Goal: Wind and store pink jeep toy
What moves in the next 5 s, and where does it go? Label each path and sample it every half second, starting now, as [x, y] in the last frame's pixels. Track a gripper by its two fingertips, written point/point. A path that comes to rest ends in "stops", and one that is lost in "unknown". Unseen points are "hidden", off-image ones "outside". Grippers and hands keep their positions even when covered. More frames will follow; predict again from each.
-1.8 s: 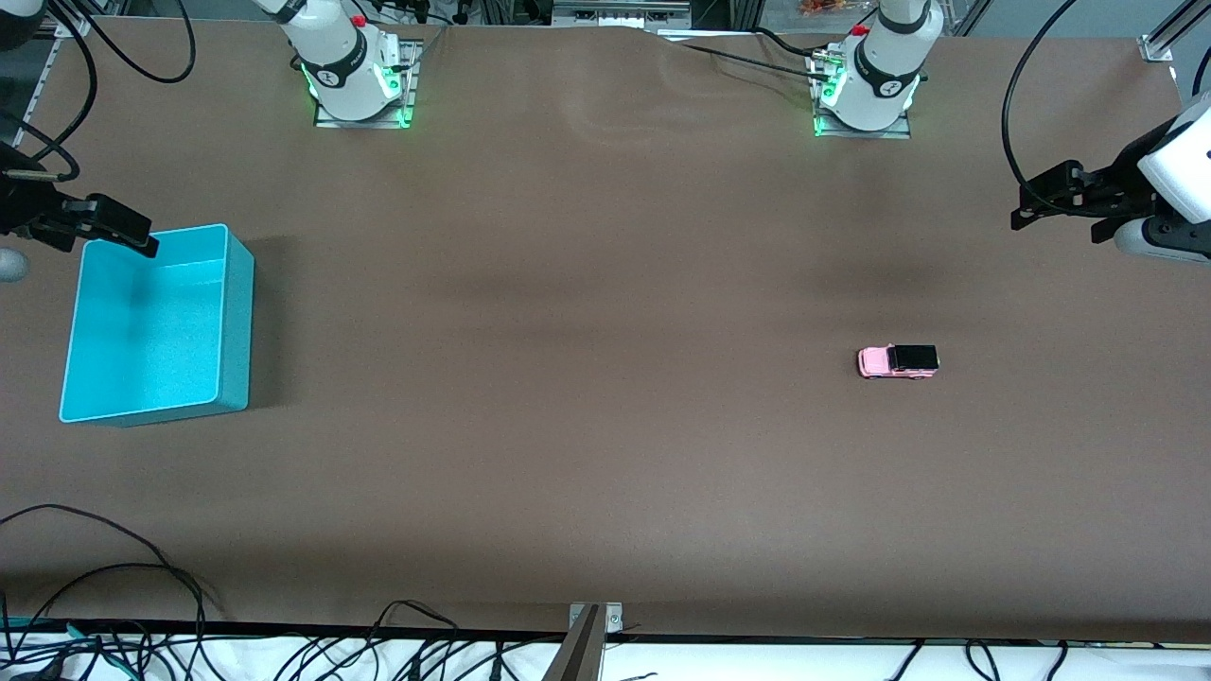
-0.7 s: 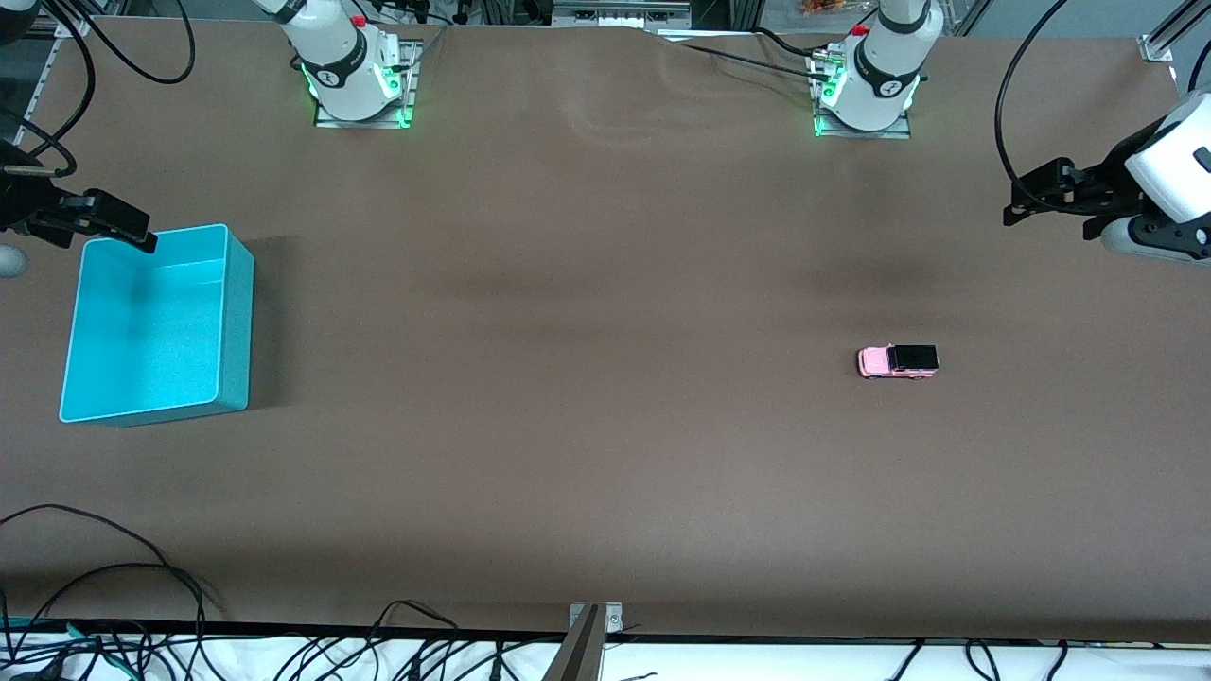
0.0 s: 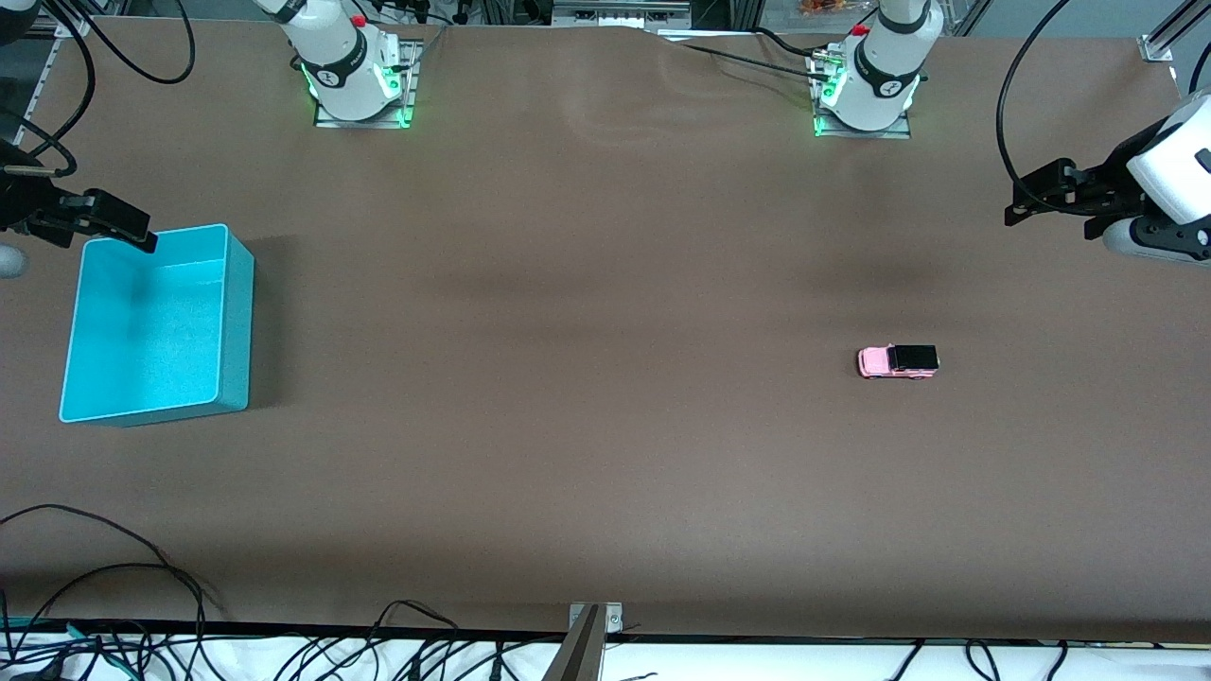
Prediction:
robot's left gripper: [1011, 217]/[1084, 230] [1011, 217]/[1083, 230] [1011, 217]/[1083, 230] [1011, 217]/[1083, 230] [1019, 219]/[1094, 231] [1019, 219]/[1094, 230] [1018, 218]/[1093, 229] [1005, 227]/[1077, 238] [984, 257]/[1051, 266] [955, 291]/[1017, 299] [926, 317]/[984, 324]

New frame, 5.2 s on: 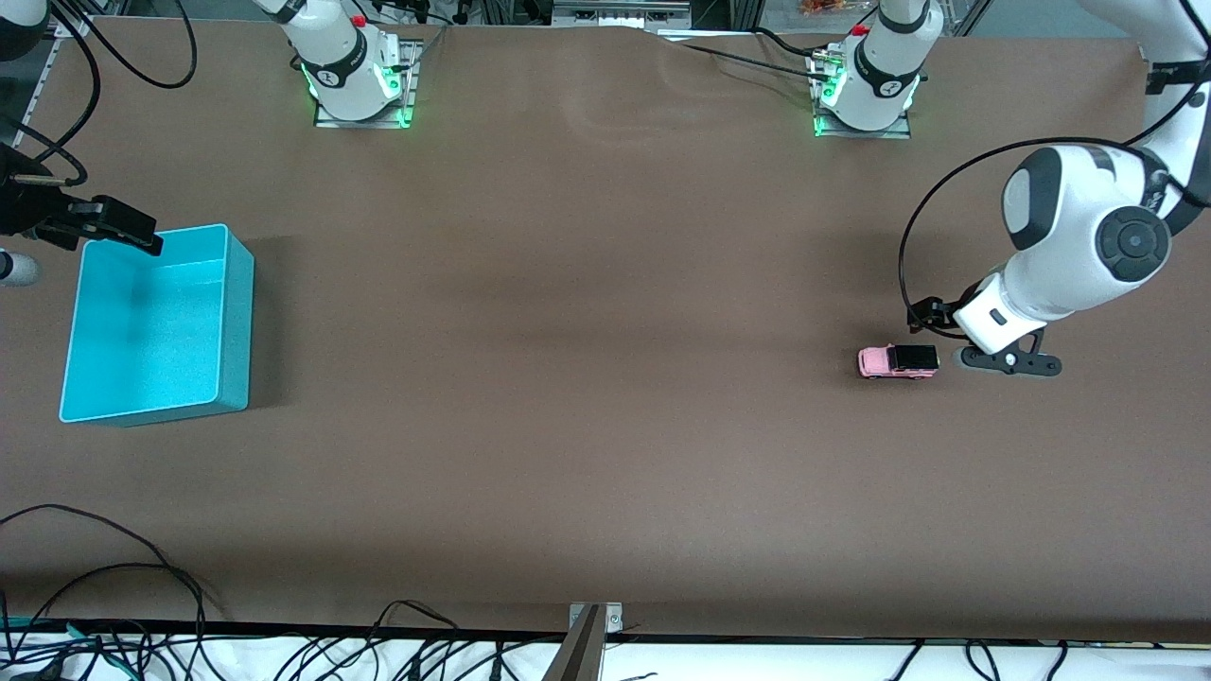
pink toy jeep: [899, 361] [899, 361] [899, 361] [899, 361] [899, 361] [899, 361] [899, 361] [893, 361] [857, 354] [853, 352] [876, 354]
robot's left gripper: [915, 325]/[971, 332] [901, 329]/[954, 336] [897, 326]/[945, 352] [906, 318]/[933, 363] [914, 331]/[925, 379] [910, 335]/[920, 382] [906, 342]/[913, 378] [903, 347]/[907, 373] [868, 340]/[871, 365] [863, 338]/[866, 364] [885, 340]/[889, 366]
robot's right gripper: [79, 243]/[155, 247] [79, 243]/[156, 248] [81, 240]/[157, 245] [74, 239]/[149, 244] [69, 239]/[144, 244] [63, 237]/[137, 243] [64, 237]/[139, 242] [61, 236]/[137, 241] stops

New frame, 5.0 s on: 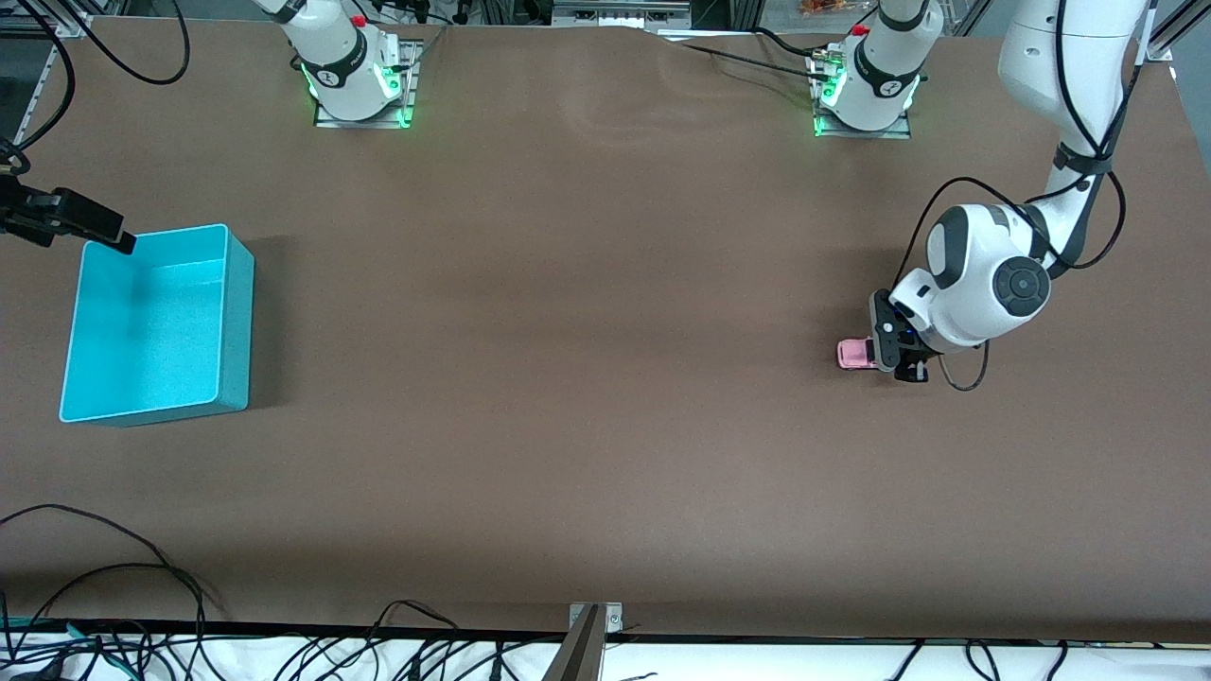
pink toy jeep: [876, 354] [909, 354] [944, 355] [975, 354] [978, 353] [939, 350] [843, 342] [704, 331] [535, 314] [358, 295] [284, 286]
robot's left gripper: [885, 340]/[889, 366] [916, 343]/[919, 368] [956, 343]/[959, 368] [989, 342]/[992, 367] [991, 339]/[994, 368] [997, 332]/[998, 383] [1046, 326]/[1059, 386] [1091, 313]/[1119, 376] [1100, 294]/[1146, 357] [1089, 264]/[1151, 319] [1064, 239]/[1142, 279]
robot's right gripper: [54, 239]/[128, 246] [51, 239]/[124, 246] [56, 239]/[129, 246] [54, 239]/[127, 246] [55, 239]/[127, 246] [54, 239]/[127, 246] [53, 239]/[126, 246] [53, 239]/[126, 246] [56, 241]/[129, 248] [67, 256]/[138, 262] [133, 279]/[197, 284]

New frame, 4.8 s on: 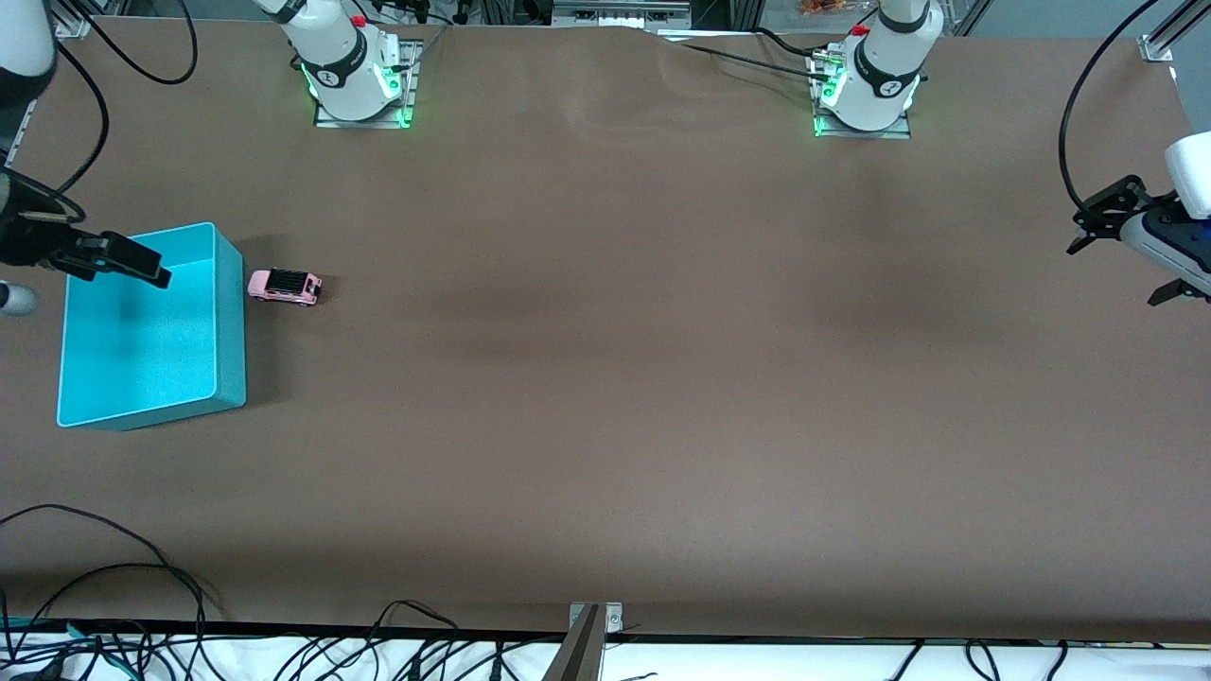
pink toy jeep: [284, 286] [284, 286] [284, 286] [284, 286] [284, 286] [284, 286] [283, 287] [281, 288] [254, 271] [194, 261] [161, 266]
robot's left gripper: [1077, 249]/[1150, 295] [1054, 231]/[1134, 261] [1043, 216]/[1121, 236] [1049, 198]/[1131, 208] [1038, 181]/[1118, 190] [1031, 181]/[1110, 188] [1041, 198]/[1118, 202] [1060, 211]/[1136, 212] stops
robot's right gripper: [97, 274]/[164, 280] [189, 289]/[249, 291] [241, 274]/[297, 260] [274, 278]/[321, 251] [254, 289]/[288, 251] [266, 300]/[292, 261] [278, 302]/[296, 273] [275, 301]/[289, 279] [247, 282]/[262, 255] [188, 278]/[202, 251] [142, 277]/[151, 249]

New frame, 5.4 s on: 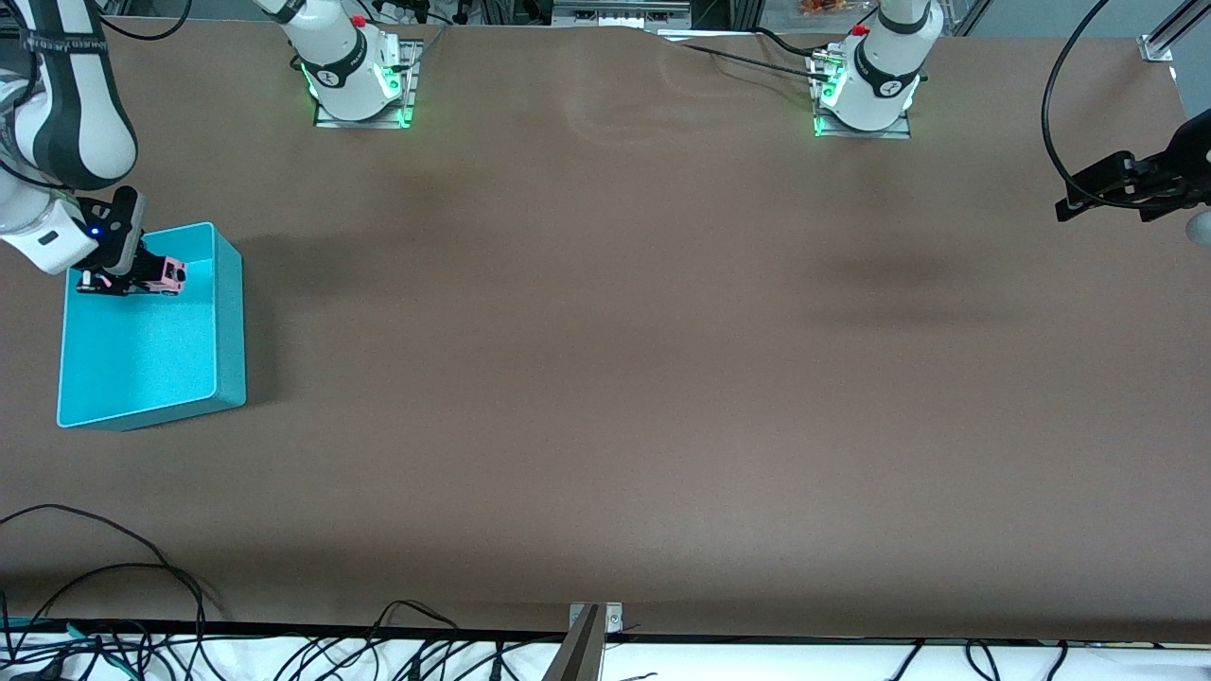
pink toy jeep: [148, 274] [165, 290] [178, 300] [184, 303] stops
robot's right gripper: [144, 289]/[151, 262] [161, 306]/[167, 281] [179, 313]/[186, 288] [180, 315]/[188, 290] [172, 325]/[186, 285] [139, 334]/[164, 285] [124, 349]/[168, 300] [96, 324]/[155, 287] [108, 304]/[173, 291] [58, 279]/[133, 277] [56, 274]/[134, 273]

